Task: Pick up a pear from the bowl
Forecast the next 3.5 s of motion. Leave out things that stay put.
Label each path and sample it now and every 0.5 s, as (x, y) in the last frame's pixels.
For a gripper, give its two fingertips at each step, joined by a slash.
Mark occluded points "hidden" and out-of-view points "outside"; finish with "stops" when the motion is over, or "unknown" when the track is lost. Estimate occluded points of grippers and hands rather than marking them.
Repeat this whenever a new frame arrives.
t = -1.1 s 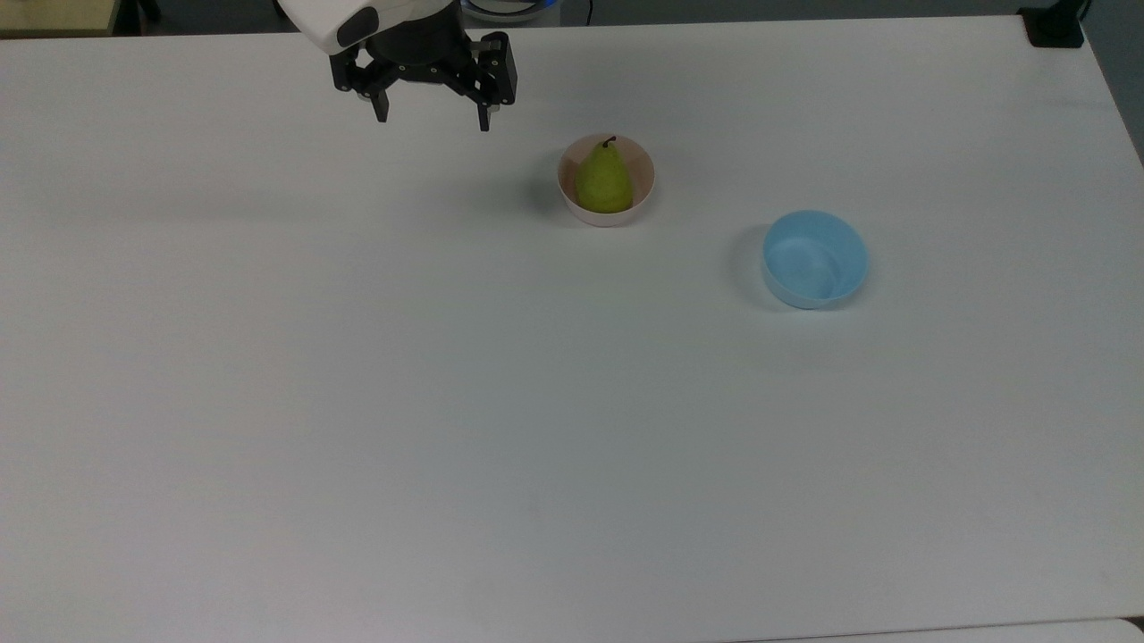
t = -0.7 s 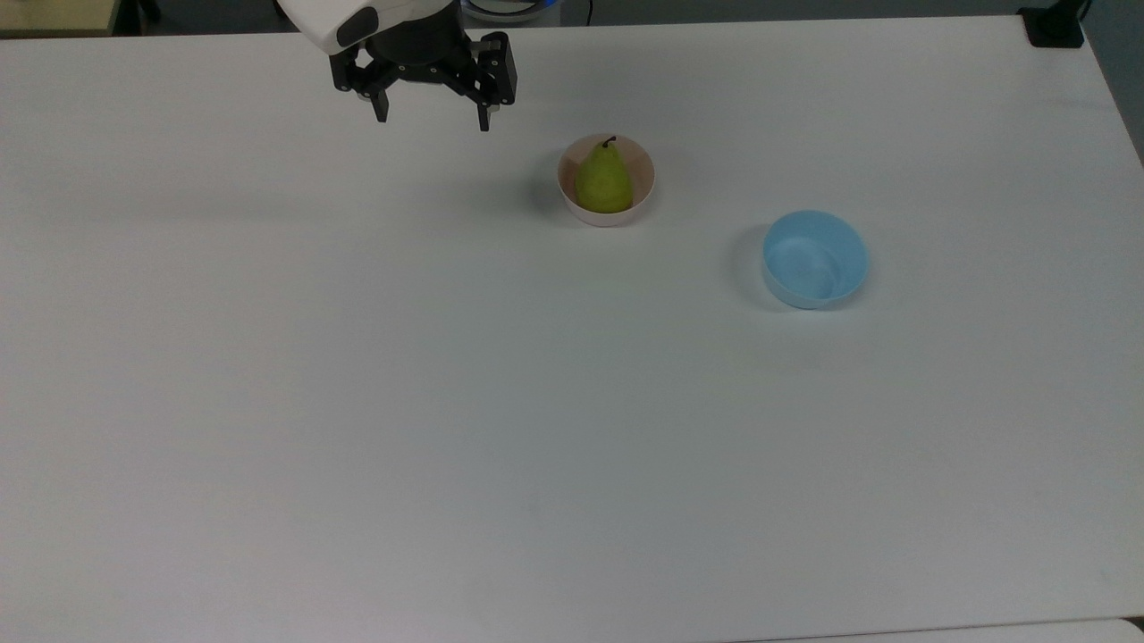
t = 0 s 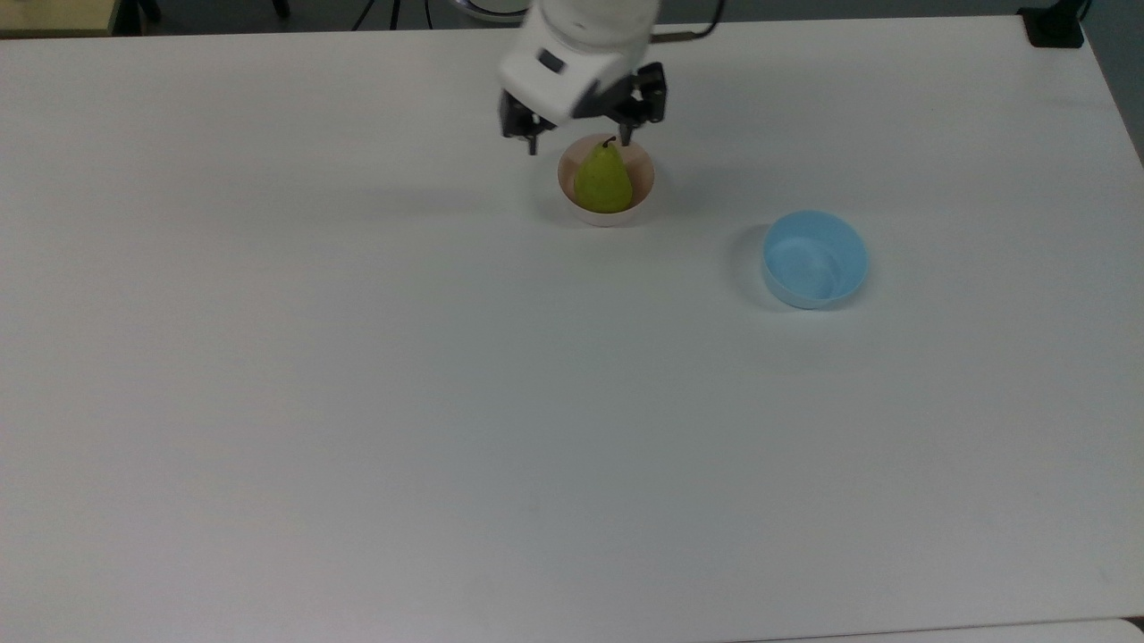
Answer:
green pear: (604, 179) (604, 179) (604, 179) (601, 162) (536, 148) (455, 192) (461, 239) (465, 248)
gripper: (537, 145)/(621, 137) (593, 172)/(658, 158) (584, 185)/(631, 174) (579, 161)/(632, 151) (504, 140)/(563, 133) (427, 193)/(485, 189) (435, 235)/(490, 229) (420, 232)/(497, 226)

